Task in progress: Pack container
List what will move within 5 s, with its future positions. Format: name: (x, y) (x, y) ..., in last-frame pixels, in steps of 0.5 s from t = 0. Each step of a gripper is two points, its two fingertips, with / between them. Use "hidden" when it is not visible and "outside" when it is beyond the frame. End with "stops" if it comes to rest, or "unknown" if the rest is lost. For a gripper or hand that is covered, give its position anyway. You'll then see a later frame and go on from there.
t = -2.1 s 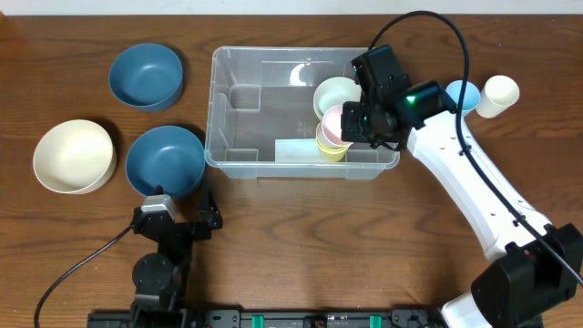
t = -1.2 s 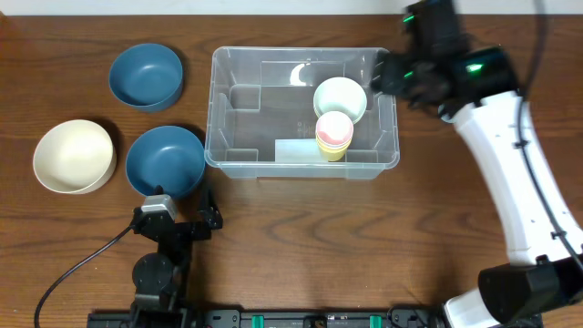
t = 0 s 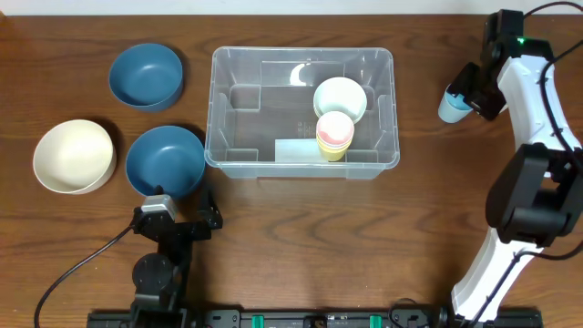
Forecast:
light blue cup: (457, 102) (451, 100) (453, 85) (405, 79) (352, 104) (336, 125) stops
cream cup: (497, 97) (497, 97) (497, 97) hidden (497, 97) (497, 97) (497, 97) (497, 97) (496, 97) (493, 100) (489, 106)
robot's right gripper: (457, 96)/(480, 111) (467, 108)/(467, 108) (466, 108)/(466, 108) (431, 70)/(431, 70) (359, 110)/(359, 110) (349, 114)/(368, 114) (377, 80)/(403, 84) (518, 64)/(555, 90) (499, 96)/(528, 117) (502, 100)/(519, 112) (498, 120)/(498, 120)

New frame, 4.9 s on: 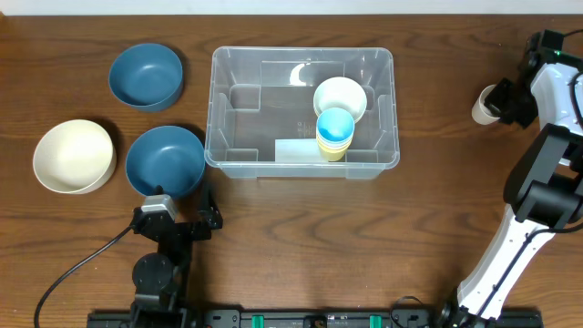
cream cup: (490, 104) (490, 63) (378, 78) (346, 95) (342, 108) (336, 124) stops
robot's left gripper: (161, 188)/(205, 183) (161, 188)/(205, 183) (161, 188)/(205, 183) (161, 188)/(205, 183) (161, 188)/(205, 183) (161, 188)/(205, 183) (161, 188)/(205, 183) (161, 188)/(205, 183) (161, 187)/(205, 182) (135, 195)/(184, 182) (138, 192)/(190, 178)
robot's right gripper: (499, 118)/(500, 118) (502, 72)/(503, 73) (370, 81)/(372, 81) (351, 107)/(352, 107) (354, 112)/(357, 111) (352, 121)/(360, 120) (336, 118)/(371, 114) (445, 66)/(492, 84) (483, 67)/(530, 91) stops

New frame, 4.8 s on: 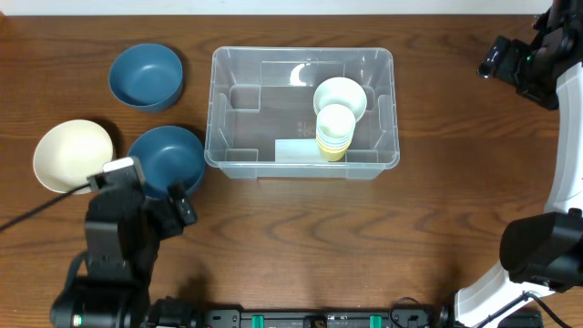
dark blue bowl: (166, 162) (166, 162) (166, 162) (167, 162) (164, 157) (157, 145) (149, 133) (172, 121) (239, 101) (269, 95) (274, 99)
robot's left gripper: (124, 197)/(178, 181) (150, 188)/(200, 175) (134, 206)/(161, 166) (128, 206)/(147, 165) (140, 206)/(157, 180) (150, 192)/(151, 191) (123, 167)/(124, 166) (123, 150)/(124, 149) (196, 103)/(197, 103) (236, 107)/(236, 107) (240, 107)/(241, 107)

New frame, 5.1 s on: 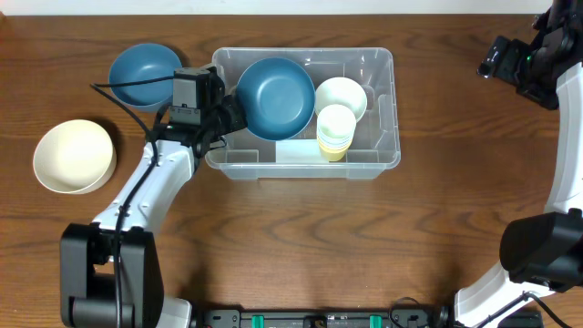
cream bowl: (75, 157) (75, 157) (75, 157) (75, 157) (75, 157) (75, 157) (75, 157) (75, 157) (75, 157) (75, 164) (81, 173)
robot's left gripper: (240, 107)/(241, 107) (241, 107)/(244, 106) (239, 106)/(251, 102) (224, 90)/(240, 85) (114, 133)/(138, 111) (86, 153)/(117, 119) (80, 153)/(113, 128) (102, 153)/(113, 145) (103, 152)/(112, 146) (108, 151)/(112, 148) (112, 148)/(113, 147)

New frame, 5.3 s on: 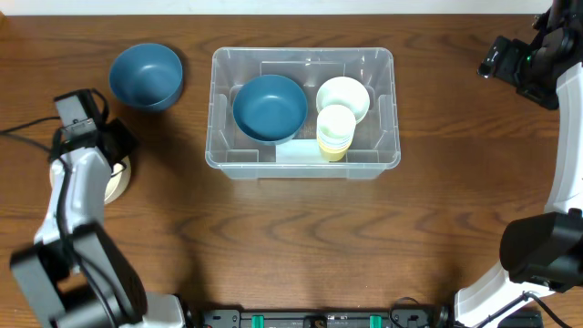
cream bowl: (90, 170) (112, 117) (159, 73) (222, 65) (252, 89) (270, 105) stops
robot's left gripper: (115, 143)/(116, 142) (102, 111)/(103, 111) (197, 70)/(198, 70) (269, 74)/(270, 74) (290, 97)/(291, 97) (282, 98)/(296, 99) (192, 47)/(222, 44) (128, 67)/(173, 54) (144, 74)/(187, 77) (162, 84)/(179, 86) (164, 90)/(183, 92)

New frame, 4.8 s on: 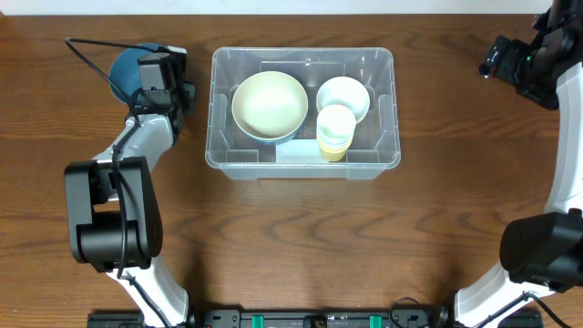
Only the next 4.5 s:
dark blue bowl: (146, 77) (139, 85) (124, 86) (111, 69) (181, 60) (246, 80) (261, 96) (270, 102) stops
robot's left gripper: (161, 84)/(181, 86) (174, 94)/(176, 94) (170, 93)/(171, 93) (144, 63)/(145, 63) (243, 71)/(244, 72) (291, 101)/(292, 101) (286, 106)/(301, 114) (262, 90)/(303, 109) (170, 86)/(232, 95) (83, 204)/(156, 207)

